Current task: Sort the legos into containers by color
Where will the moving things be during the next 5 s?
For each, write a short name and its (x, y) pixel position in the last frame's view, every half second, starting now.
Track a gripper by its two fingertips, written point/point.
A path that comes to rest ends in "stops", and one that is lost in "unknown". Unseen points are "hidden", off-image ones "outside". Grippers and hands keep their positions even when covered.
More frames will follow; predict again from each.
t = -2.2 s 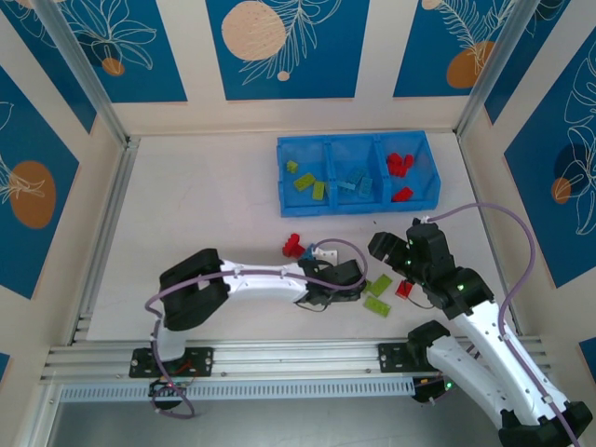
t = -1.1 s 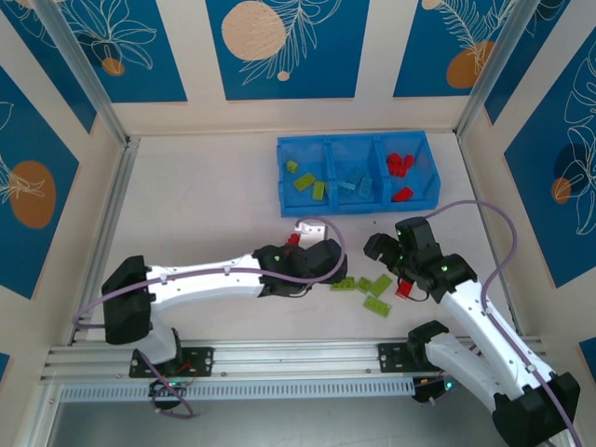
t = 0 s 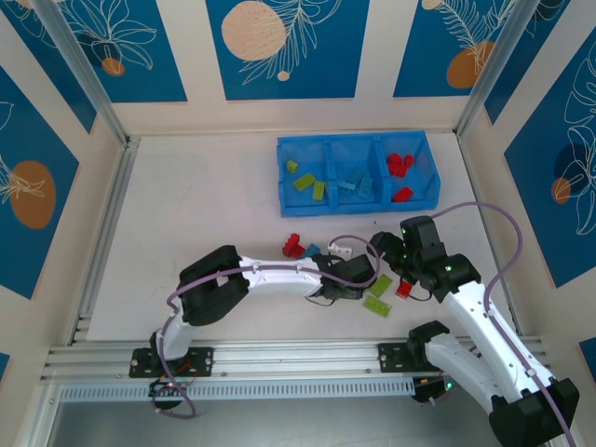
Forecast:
long red lego brick: (291, 245) (291, 245) (291, 245) (291, 245) (291, 245) hidden hidden hidden hidden hidden (398, 174)
robot's left gripper: (327, 282)/(352, 285) (328, 281)/(351, 287) (322, 273)/(342, 280) (297, 178)/(318, 180) (289, 159)/(318, 163) (212, 211)/(244, 222) (208, 250)/(240, 265) (222, 255)/(250, 276) (249, 251)/(271, 276) (273, 247)/(293, 273) (266, 240)/(288, 266)
robot's right gripper: (375, 245)/(399, 262) (375, 246)/(399, 263) (376, 246)/(400, 263) (378, 245)/(401, 262) (377, 244)/(401, 260) (305, 252)/(335, 246) (280, 255)/(303, 235) (280, 253)/(294, 240) (321, 185)/(342, 182) (394, 159)/(411, 171) (400, 166)/(421, 189)

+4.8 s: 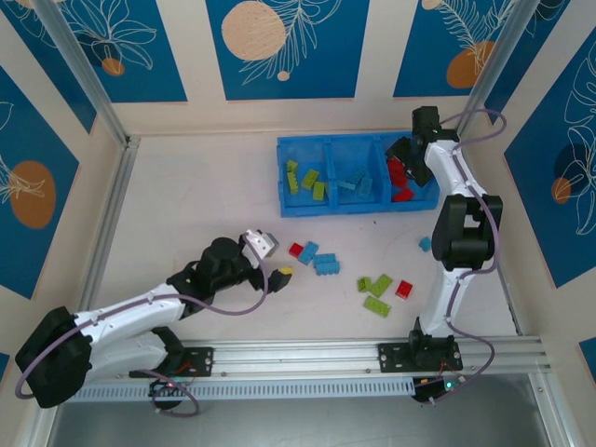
small blue lego brick: (426, 244) (426, 244) (425, 244) (418, 238) (405, 226) hidden hidden (351, 168) (351, 168) hidden hidden
robot's right gripper: (395, 158)/(415, 177) (426, 207)/(445, 236) (418, 235)/(434, 259) (423, 239)/(429, 246) (377, 207)/(385, 211) (349, 153)/(363, 158) (339, 180)/(362, 185) (315, 262)/(349, 257) (319, 268)/(338, 266) (334, 210)/(354, 214) (341, 150)/(366, 159)

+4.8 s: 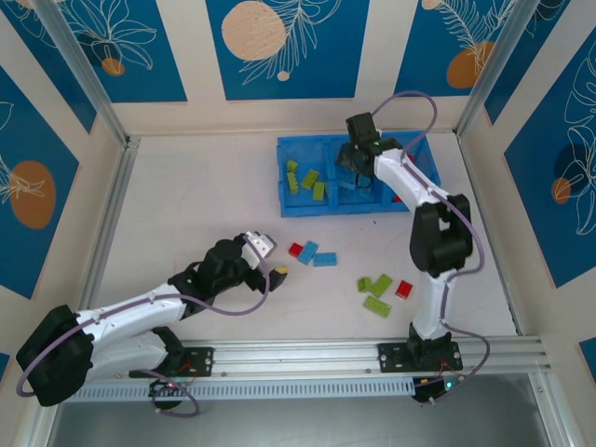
square red lego brick: (404, 290) (404, 290) (404, 290) (404, 290) (403, 290) hidden hidden (397, 188) hidden hidden (397, 188)
robot's left gripper: (260, 243)/(284, 267) (259, 243)/(283, 268) (261, 246)/(284, 271) (262, 246)/(285, 271) (262, 245)/(285, 270) (262, 245)/(285, 270) (261, 244)/(284, 269) (258, 242)/(282, 266) (258, 229)/(288, 243) (282, 246)/(305, 253) (302, 235)/(321, 245)
robot's right gripper: (345, 159)/(364, 165) (340, 160)/(369, 169) (391, 254)/(415, 278) (396, 285)/(409, 299) (398, 287)/(407, 299) (399, 277)/(405, 285) (407, 187)/(413, 194) (401, 156)/(415, 170) (330, 217)/(348, 220) (325, 242)/(344, 243) (331, 245)/(350, 247)

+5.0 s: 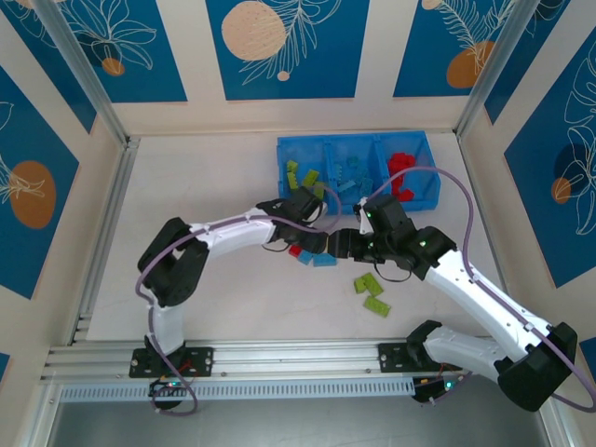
long blue lego brick: (308, 252) (308, 252) (307, 252) hidden hidden hidden (358, 178) stops
small green lego brick: (360, 285) (360, 285) (360, 285) (360, 285) (360, 285) (360, 285) (360, 285) hidden hidden hidden (365, 234)
robot's left gripper: (302, 235)/(321, 244) (304, 244)/(318, 252) (306, 246)/(315, 251) (329, 222)/(336, 227) (359, 154)/(370, 161) (337, 168)/(354, 177) (326, 252)/(345, 256) (341, 286)/(369, 294) (342, 281)/(358, 286) (342, 280)/(351, 284) (335, 256)/(354, 263)
robot's right gripper: (331, 245)/(350, 247) (333, 246)/(352, 248) (335, 245)/(353, 248) (350, 238)/(368, 242) (369, 238)/(387, 244) (376, 238)/(394, 245) (386, 229)/(404, 244) (383, 230)/(398, 246) (381, 231)/(397, 247) (380, 232)/(395, 247) (369, 233)/(389, 249)

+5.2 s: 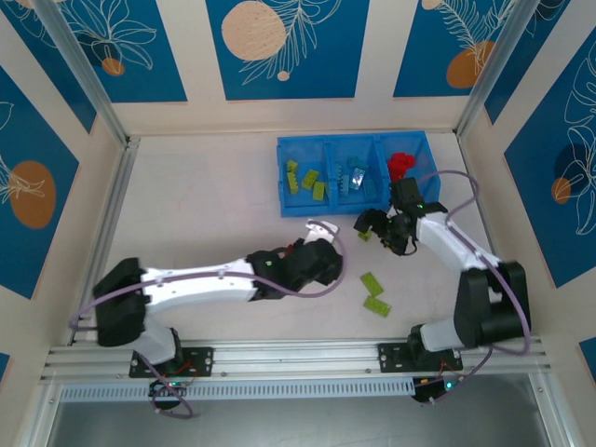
small green lego brick: (365, 234) hidden hidden hidden hidden (295, 171) stops
long green lego brick: (372, 284) (372, 284) (372, 284) (372, 284) (372, 284) (371, 284) (369, 284) (357, 278) (313, 181) (305, 176) (304, 174)
robot's left gripper: (315, 246)/(337, 255) (268, 242)/(295, 262) (244, 238)/(272, 269) (220, 236)/(249, 269) (228, 241)/(255, 273) (234, 243)/(260, 275) stops
robot's right gripper: (361, 229)/(385, 244) (362, 230)/(377, 239) (355, 219)/(364, 223) (292, 169)/(304, 169) (310, 180)/(333, 180) (361, 264)/(392, 272) (353, 282)/(379, 287) (354, 284)/(364, 285) (313, 188)/(321, 189) (297, 147)/(317, 150) (321, 191)/(344, 193)

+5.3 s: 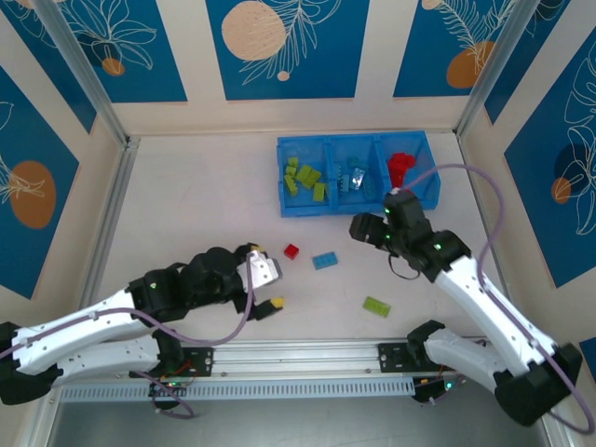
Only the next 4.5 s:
long green lego brick: (377, 306) (377, 306) hidden (373, 297) (353, 247) (332, 198) (318, 180) (310, 170) stops
robot's left gripper: (266, 258)/(281, 296) (365, 303)/(355, 342) (383, 287)/(375, 320) (374, 301)/(371, 314) (365, 302)/(364, 311) (328, 200)/(333, 207) (298, 148)/(315, 156) (284, 166)/(303, 175) (249, 220)/(270, 246) (239, 254)/(257, 289)
robot's right gripper: (357, 224)/(383, 231) (384, 221)/(414, 236) (387, 229)/(416, 245) (388, 232)/(417, 248) (389, 232)/(418, 249) (391, 228)/(416, 249) (383, 230)/(406, 251) (368, 237)/(392, 255) (320, 256)/(352, 255) (312, 262)/(336, 257)

